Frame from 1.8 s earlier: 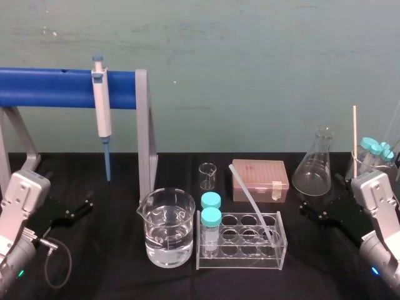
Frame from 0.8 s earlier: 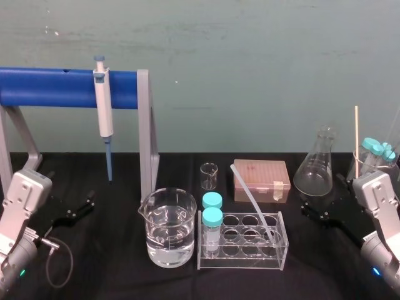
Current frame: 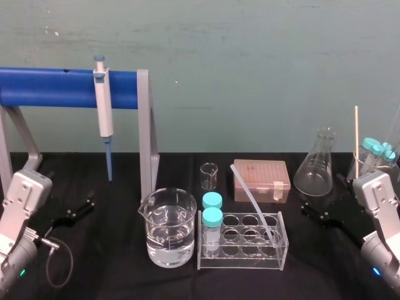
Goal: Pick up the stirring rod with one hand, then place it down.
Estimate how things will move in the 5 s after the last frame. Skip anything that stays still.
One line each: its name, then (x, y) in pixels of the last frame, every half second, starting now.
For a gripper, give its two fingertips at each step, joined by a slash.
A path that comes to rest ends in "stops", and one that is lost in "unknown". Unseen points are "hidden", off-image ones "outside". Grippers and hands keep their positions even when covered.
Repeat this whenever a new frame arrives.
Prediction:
robot's right gripper: (300, 193)/(334, 176) (300, 193)/(334, 176) (299, 192)/(333, 174) (277, 192)/(308, 168) (247, 197)/(275, 167) (237, 185)/(264, 156) (229, 186)/(253, 158) (227, 190)/(250, 165) (228, 190)/(251, 166) (228, 189)/(250, 166) (233, 184)/(245, 171)

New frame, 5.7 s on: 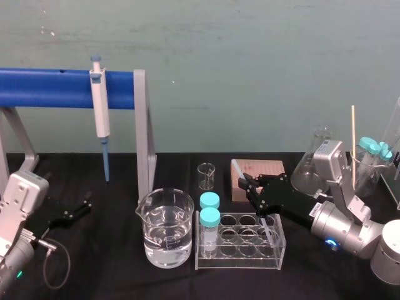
translucent white stirring rod: (254, 202) (258, 194) (261, 172) (268, 158) (278, 154) (284, 151) stops
robot's right gripper: (240, 179)/(243, 177) (242, 175)/(244, 172) (249, 147)/(251, 145) (260, 125)/(262, 122) (278, 124)/(281, 122) stops

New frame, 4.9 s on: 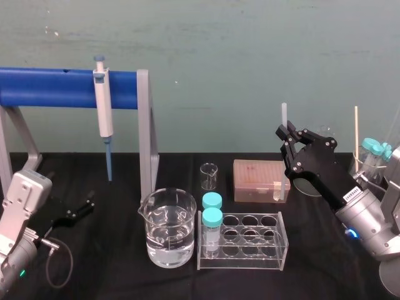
translucent white stirring rod: (284, 151) (284, 151) (283, 151) (282, 151) (278, 154) (272, 157) (268, 163) (266, 170) (266, 177) (265, 185) (265, 192)
robot's right gripper: (279, 125)/(282, 123) (279, 125)/(282, 123) (279, 125)/(282, 123) (279, 125)/(282, 123) (279, 125)/(282, 123) (271, 130)/(274, 128) (265, 136)/(268, 134) (261, 143)/(263, 141) (260, 151)/(262, 149) (256, 162)/(259, 160) (255, 170)/(257, 169)

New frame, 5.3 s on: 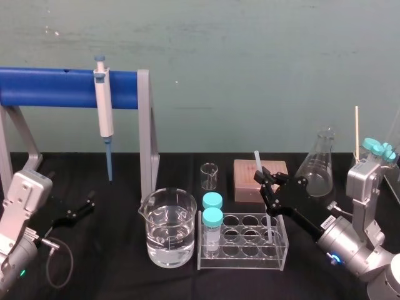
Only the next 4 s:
translucent white stirring rod: (265, 197) (263, 197) (258, 202) (256, 206) stops
robot's right gripper: (255, 171)/(257, 169) (255, 171)/(258, 169) (247, 173)/(261, 163) (241, 178)/(267, 159) (241, 178)/(268, 159) (253, 162)/(286, 144) (271, 165)/(306, 153) (278, 179)/(312, 171) (278, 179)/(312, 171)

